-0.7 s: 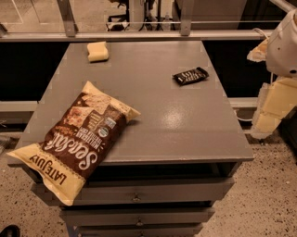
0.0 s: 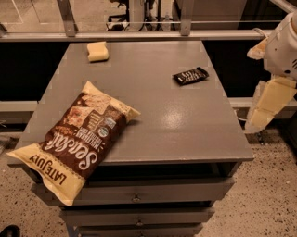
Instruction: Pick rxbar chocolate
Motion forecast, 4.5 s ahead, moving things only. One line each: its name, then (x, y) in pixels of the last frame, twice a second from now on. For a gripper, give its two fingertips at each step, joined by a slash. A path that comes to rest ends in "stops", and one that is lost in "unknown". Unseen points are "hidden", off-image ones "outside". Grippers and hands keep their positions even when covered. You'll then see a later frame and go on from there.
black chocolate RXBAR: (190, 76) (190, 76) (190, 76) (190, 76) (190, 76) (188, 75) (183, 71) (178, 67) (176, 62) (175, 58)
robot gripper with yellow fingers: (249, 131)/(249, 55) (233, 113)/(242, 53) (217, 95)/(236, 52) (203, 84)/(227, 53) (195, 83)/(216, 60) (189, 79)/(206, 64) (191, 71)/(198, 62) (190, 62)/(192, 58) (185, 52)/(187, 48) (182, 45)/(184, 41)

